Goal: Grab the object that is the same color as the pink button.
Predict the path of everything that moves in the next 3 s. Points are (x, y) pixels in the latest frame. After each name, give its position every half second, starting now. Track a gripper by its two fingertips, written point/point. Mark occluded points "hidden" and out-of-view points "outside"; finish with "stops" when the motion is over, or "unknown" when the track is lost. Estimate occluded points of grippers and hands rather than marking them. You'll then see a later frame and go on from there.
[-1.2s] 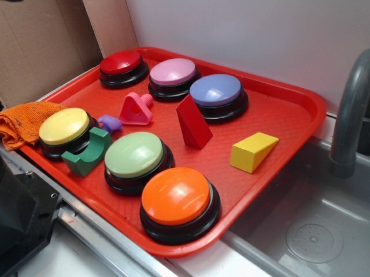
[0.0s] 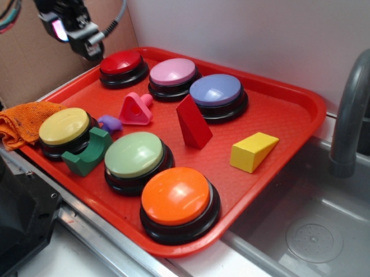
pink toy screw with triangular head: (136, 109) (136, 109) (136, 108) (136, 106) (136, 104) (124, 85) (116, 74)
robot's right gripper: (71, 44)/(95, 58) (112, 70)/(131, 87) (130, 90)/(147, 108) (134, 103)/(149, 122) (136, 109)/(150, 125) (128, 108)/(144, 122) (120, 68)/(141, 78)

